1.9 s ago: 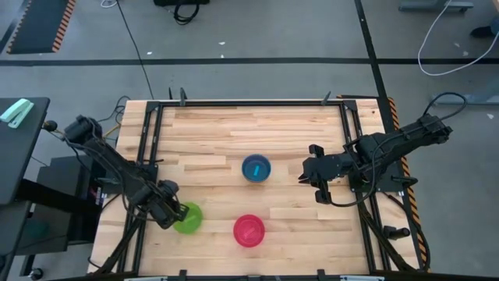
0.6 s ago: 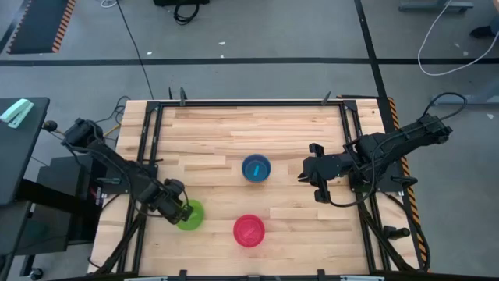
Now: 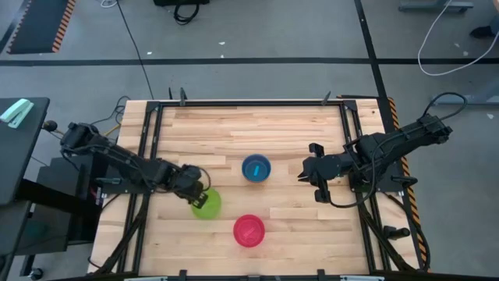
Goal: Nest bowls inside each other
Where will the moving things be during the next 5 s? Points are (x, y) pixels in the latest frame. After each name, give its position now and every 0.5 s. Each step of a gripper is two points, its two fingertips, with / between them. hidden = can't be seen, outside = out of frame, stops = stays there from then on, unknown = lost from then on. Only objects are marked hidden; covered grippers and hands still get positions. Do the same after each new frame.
green bowl: (205, 203) (226, 179) (241, 170) (253, 163) (252, 164) (250, 167) stops
robot's left gripper: (197, 196)/(197, 196) (217, 170)/(218, 170) (232, 154)/(232, 154) (247, 152)/(247, 152) (244, 156)/(244, 156) (241, 158)/(241, 158) (243, 159)/(244, 160) (242, 157)/(244, 159) (229, 164)/(230, 165) (220, 190)/(221, 192) (212, 206)/(212, 207)
robot's right gripper: (299, 181)/(299, 177) (299, 179)/(299, 176) (299, 178)/(298, 175) (299, 178)/(298, 175) (299, 178)/(298, 175) (299, 178)/(298, 175) (299, 178)/(298, 175) (299, 181)/(299, 177) (291, 198)/(290, 195) (276, 213)/(275, 210) (263, 216)/(262, 213)

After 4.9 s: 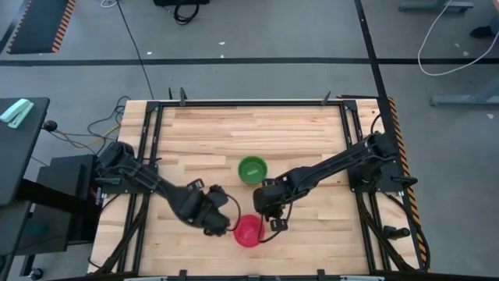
pink bowl: (249, 231) (249, 231) (250, 231) (251, 231) (252, 231) (253, 232) (256, 232) (259, 231) (260, 225) (257, 205) (253, 171)
robot's right gripper: (266, 215)/(266, 212) (253, 215)/(252, 212) (253, 217)/(253, 214) (254, 219)/(254, 216) (254, 219)/(254, 216) (255, 219)/(254, 216) (257, 219)/(256, 217) (256, 219)/(256, 218) (255, 211)/(255, 211) (253, 194)/(253, 194) (252, 155)/(252, 155)

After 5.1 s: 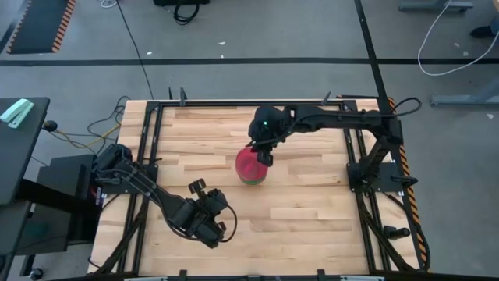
robot's left gripper: (219, 200)/(219, 201) (221, 194)/(222, 195) (221, 194)/(222, 196) (221, 195)/(222, 196) (222, 195)/(222, 196) (222, 194)/(223, 196) (229, 187)/(229, 188) (247, 167)/(247, 168) (233, 156)/(234, 157) (226, 183)/(226, 184) (204, 182)/(203, 183)
robot's right gripper: (252, 152)/(252, 152) (252, 155)/(252, 155) (253, 153)/(253, 153) (253, 154)/(253, 152) (253, 153)/(253, 150) (257, 150)/(258, 147) (298, 162)/(296, 158) (316, 194)/(313, 190) (346, 206)/(342, 202) (368, 208)/(363, 205) (397, 220)/(391, 217)

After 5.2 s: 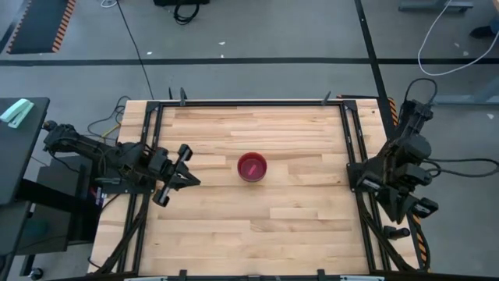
robot's left gripper: (200, 182)/(199, 183) (191, 177)/(190, 178) (182, 173)/(181, 175) (170, 168)/(170, 169) (161, 163)/(161, 164) (161, 161)/(161, 162) (162, 172)/(161, 173) (173, 178)/(172, 180) (179, 180)/(179, 182) stops
robot's right gripper: (399, 223)/(393, 220) (412, 196)/(407, 193) (421, 177)/(416, 174) (425, 168)/(420, 165) (424, 169)/(419, 166) (421, 172)/(416, 169) (409, 184)/(404, 182) (401, 192)/(396, 190) (394, 198)/(390, 196) (392, 200)/(387, 198) (389, 201)/(385, 199)

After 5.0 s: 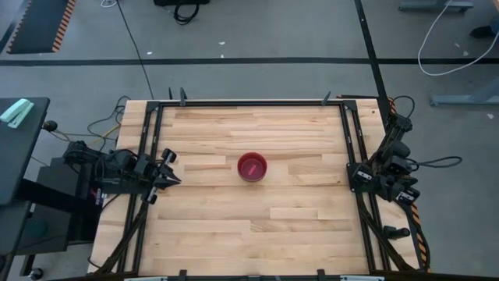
robot's left gripper: (181, 181)/(180, 183) (182, 181)/(181, 182) (183, 180)/(183, 181) (186, 177)/(186, 178) (188, 173)/(188, 174) (192, 170)/(192, 172) stops
robot's right gripper: (389, 201)/(385, 199) (339, 198)/(336, 194) (326, 186)/(324, 183) (316, 174)/(314, 171) (312, 160)/(312, 157) (311, 153)/(311, 150) stops

